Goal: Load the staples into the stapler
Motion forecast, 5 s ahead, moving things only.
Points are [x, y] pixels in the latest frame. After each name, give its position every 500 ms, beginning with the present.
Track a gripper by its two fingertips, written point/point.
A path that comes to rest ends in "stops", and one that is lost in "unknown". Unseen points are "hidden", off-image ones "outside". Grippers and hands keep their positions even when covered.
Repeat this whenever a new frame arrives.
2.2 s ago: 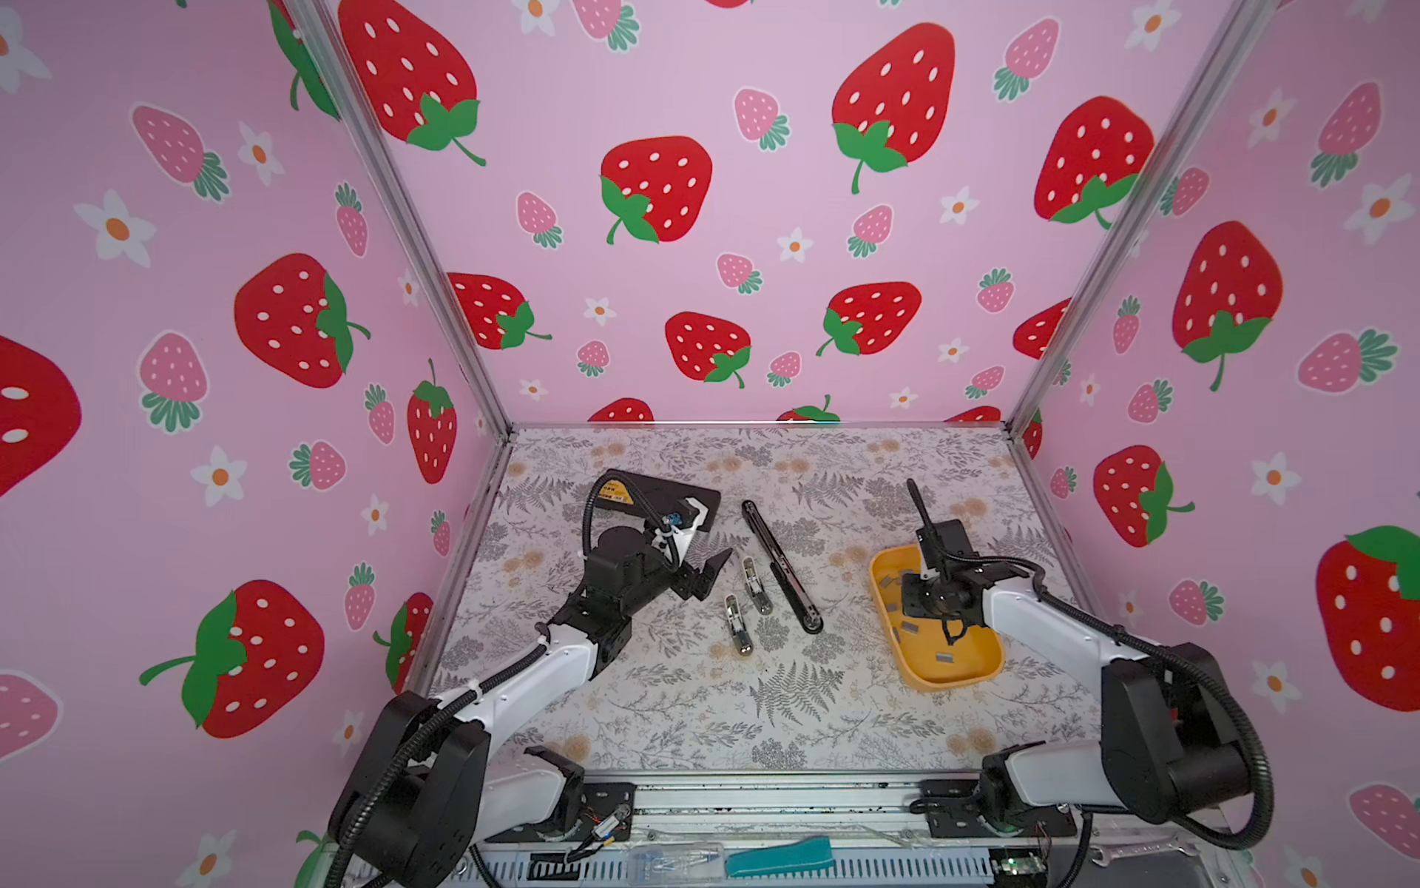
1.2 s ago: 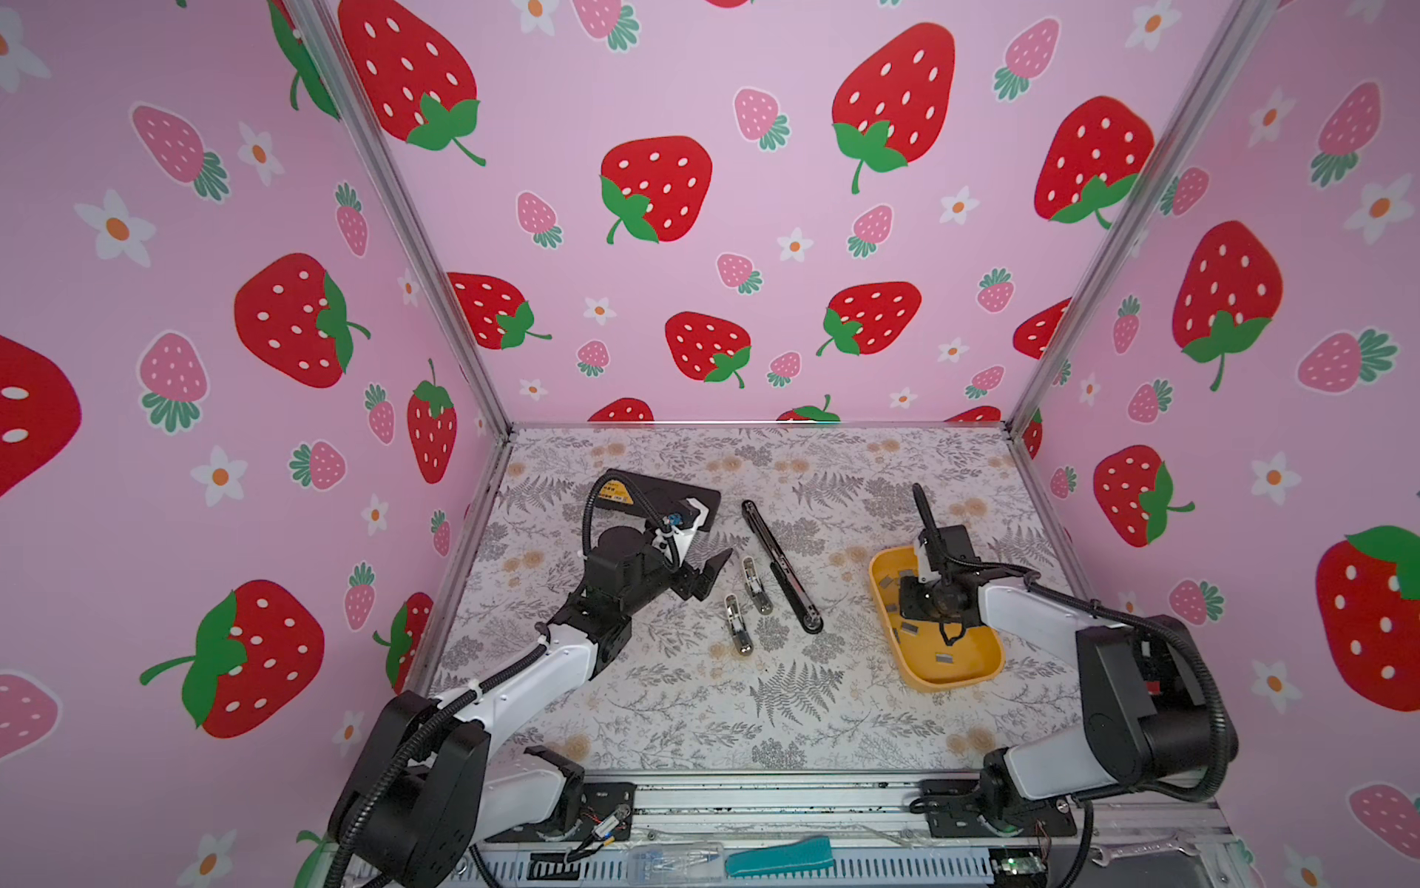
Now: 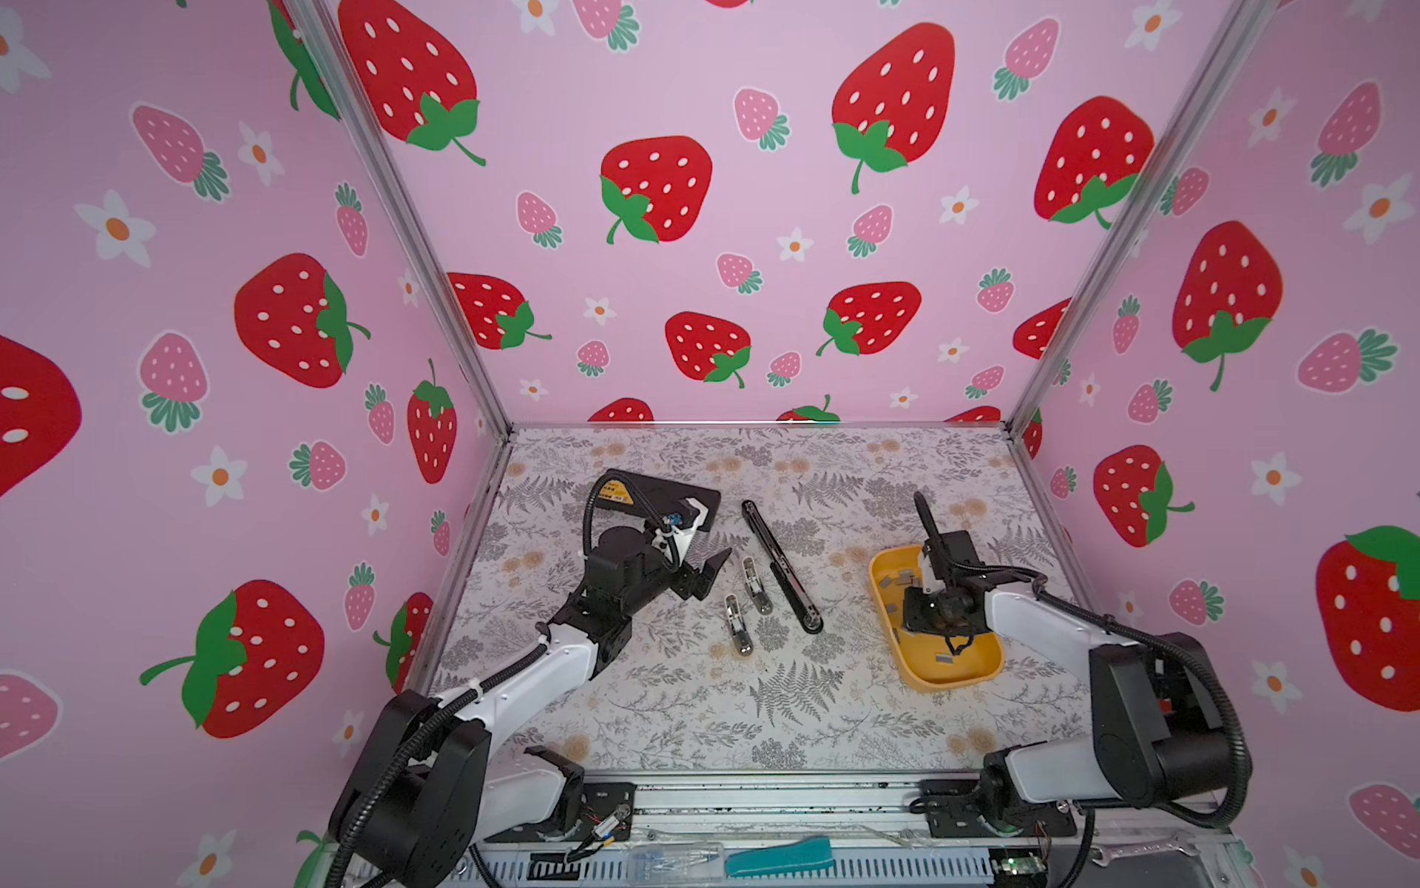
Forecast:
left gripper: [732, 548]/[703, 597] [732, 548]/[703, 597] [732, 548]/[703, 597] [732, 548]/[703, 597] [726, 546]/[698, 598] [698, 556]/[683, 612] [681, 576]/[672, 633] [677, 596]/[668, 652] stops
right gripper: [905, 624]/[908, 633] [905, 624]/[908, 632] [905, 624]/[908, 631] [905, 624]/[908, 630] [891, 587]/[894, 595] [848, 584]/[853, 592] [810, 601]/[816, 607] [783, 604]/[788, 609] [766, 604]/[771, 608] [762, 600]/[767, 603] [759, 595]/[763, 598]

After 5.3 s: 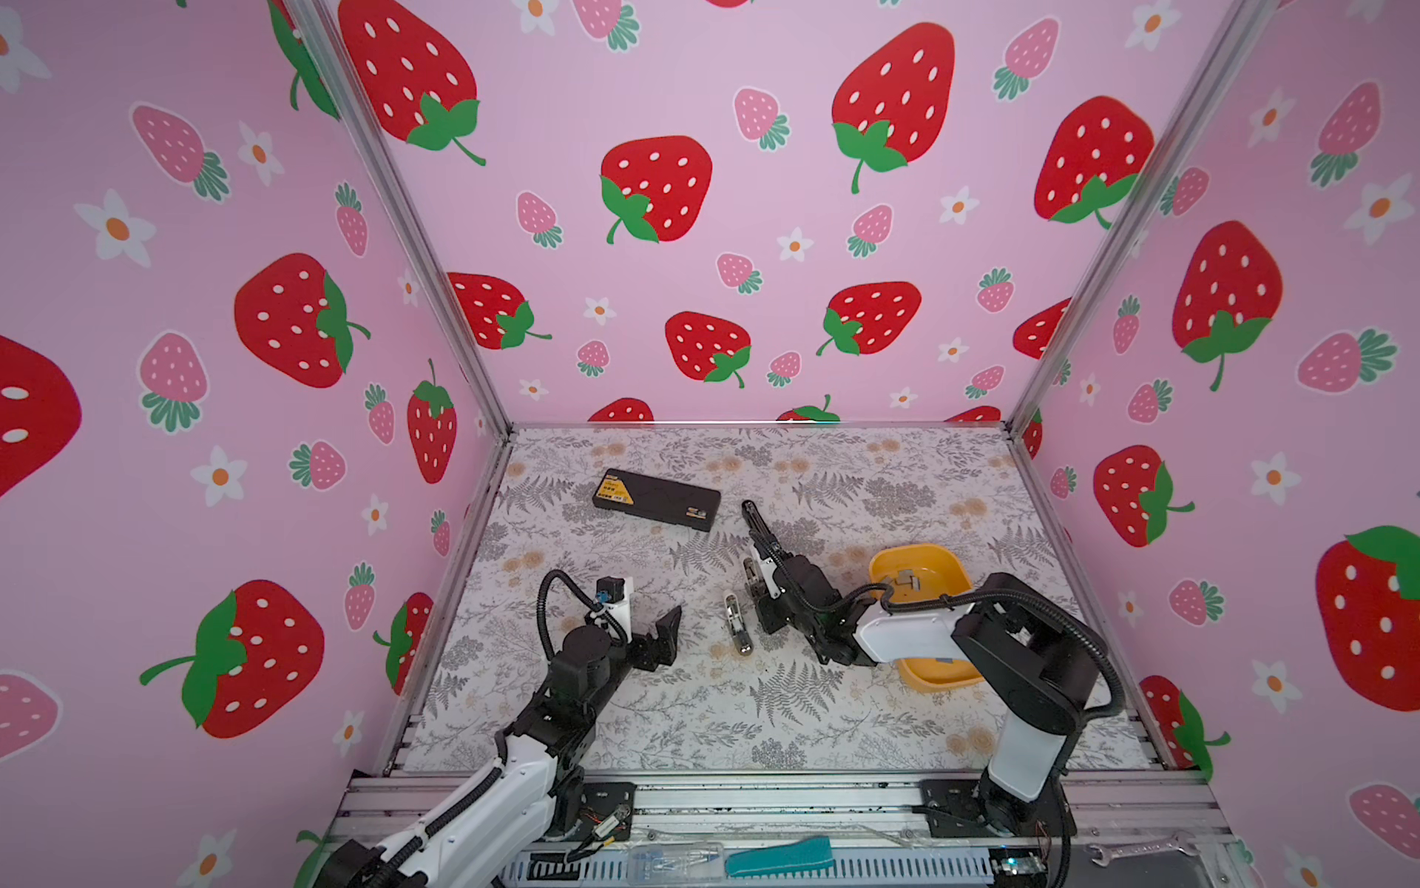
left gripper: [681, 606]/[670, 662] [681, 606]/[670, 662] [681, 606]/[670, 662] [681, 606]/[670, 662] [681, 606]/[670, 662] [681, 602]/[670, 659] [681, 584]/[674, 639] stops
right gripper: [757, 593]/[761, 595] [757, 593]/[761, 596] [757, 594]/[761, 596] [757, 595]/[761, 597] [762, 599]/[768, 601] [781, 606]/[788, 610] [861, 584]/[868, 592] [924, 567]/[929, 577] [915, 603]/[918, 614] [925, 623]/[927, 634] [924, 621]/[927, 632]

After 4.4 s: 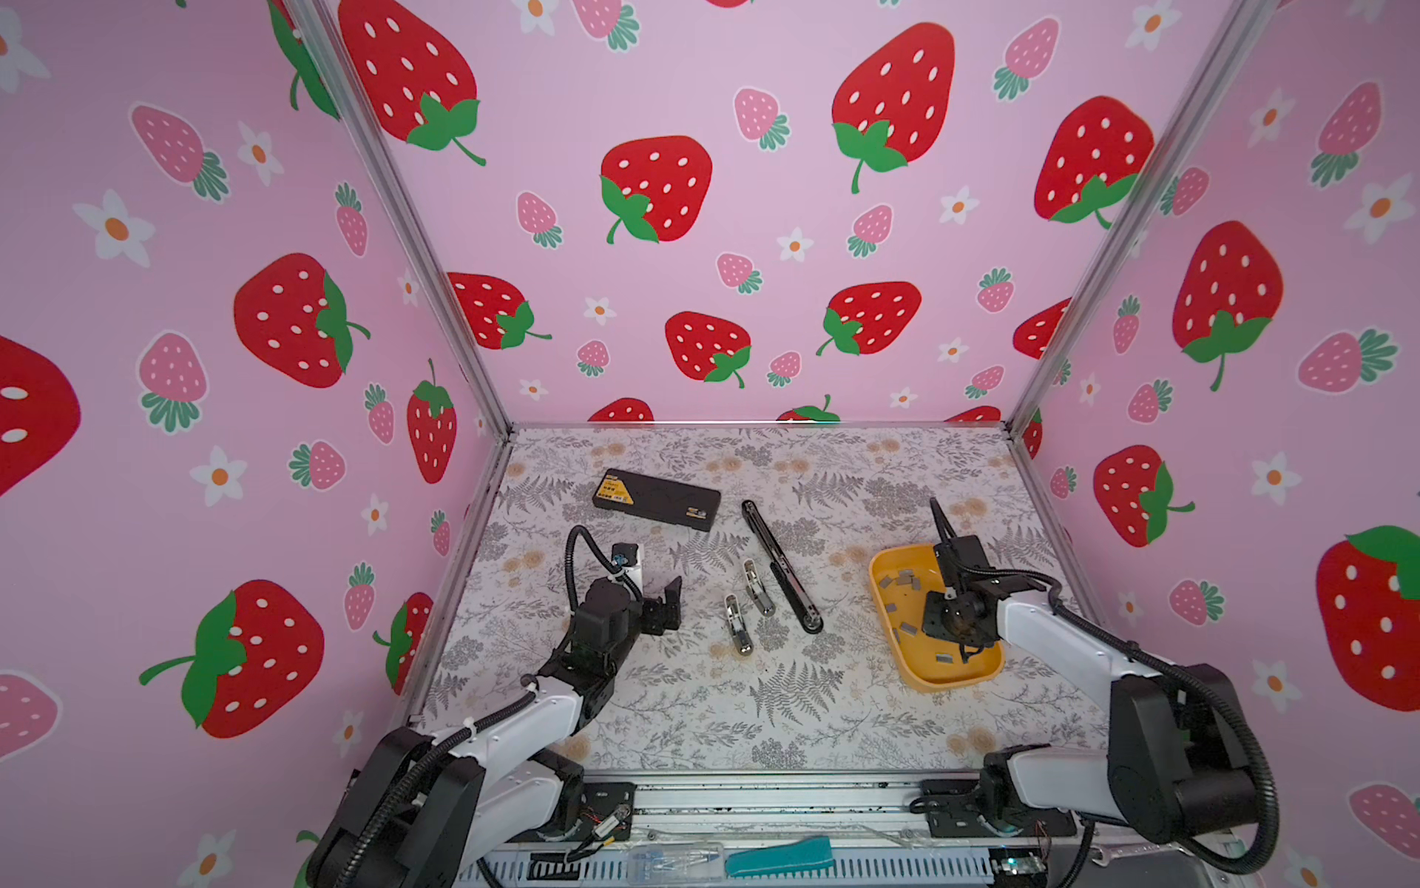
right gripper: [925, 624]/[927, 635] [925, 622]/[927, 633] [921, 617]/[923, 628] [918, 612]/[920, 622] [916, 607]/[918, 616] [914, 604]/[916, 612] [914, 604]/[916, 611] [914, 604]/[916, 610] [901, 598]/[903, 605] [866, 610]/[868, 616] [818, 636]/[822, 641]

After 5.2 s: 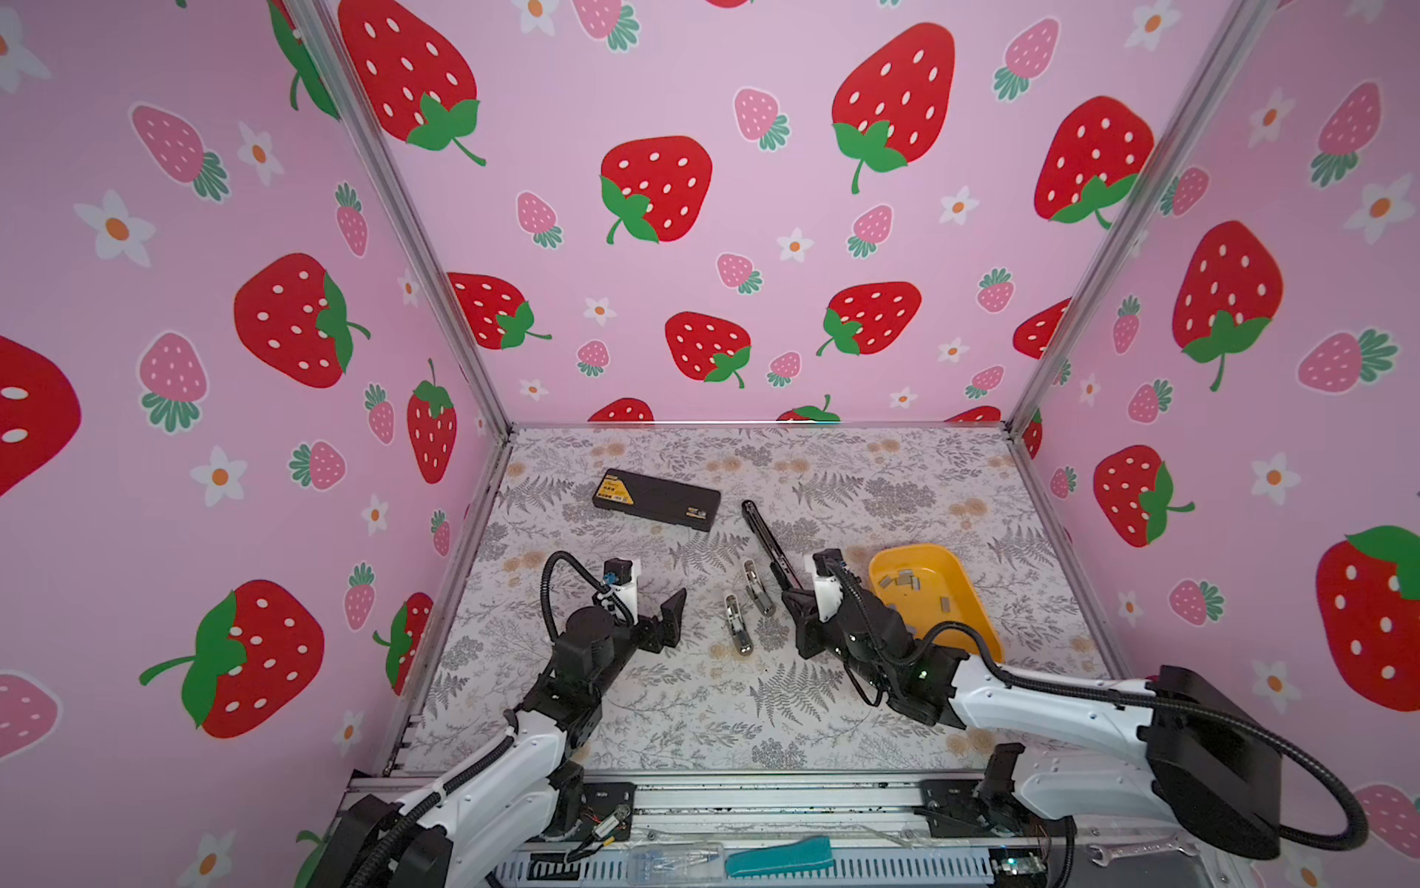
right gripper: [799, 646]/[803, 650] [780, 645]/[784, 649] [761, 644]/[765, 647] [745, 643]/[749, 644] [740, 636]/[744, 637] stops

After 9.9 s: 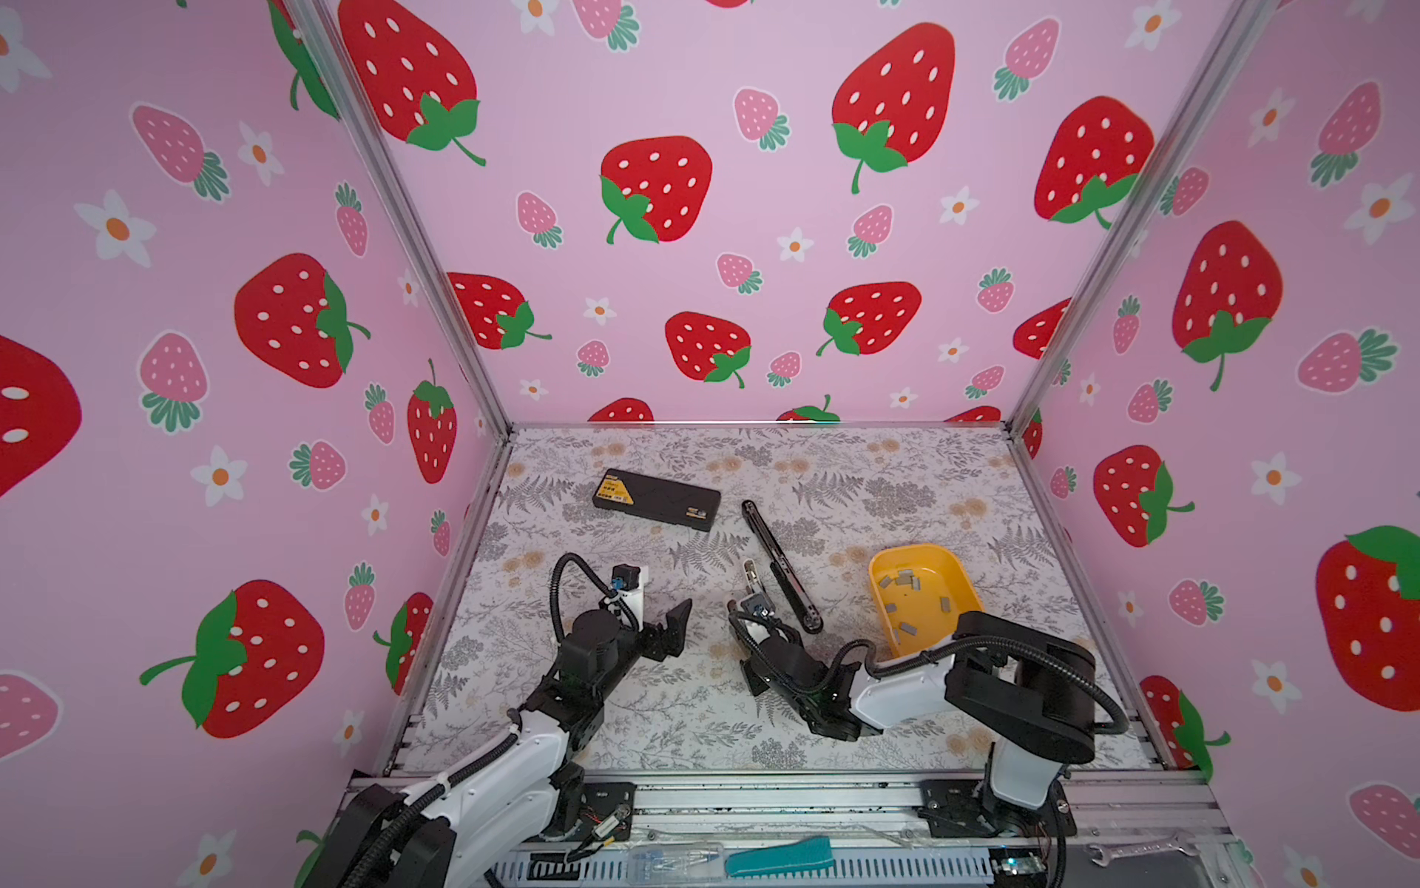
left gripper: [692, 599]/[677, 655] [692, 599]/[677, 655] [690, 597]/[677, 653] [697, 582]/[683, 635] [701, 577]/[686, 633] [692, 586]/[686, 635] [720, 604]/[707, 646] [735, 619]/[717, 660] [736, 617]/[716, 662] stops
right gripper: [741, 650]/[748, 644] [745, 650]/[752, 646] [757, 662]/[768, 653] [745, 668]/[772, 650] [739, 659]/[763, 644] [741, 657]/[760, 644] [739, 655]/[755, 644] [739, 655]/[753, 642] [737, 650]/[756, 629] [736, 635]/[749, 619] [731, 637]/[739, 614]

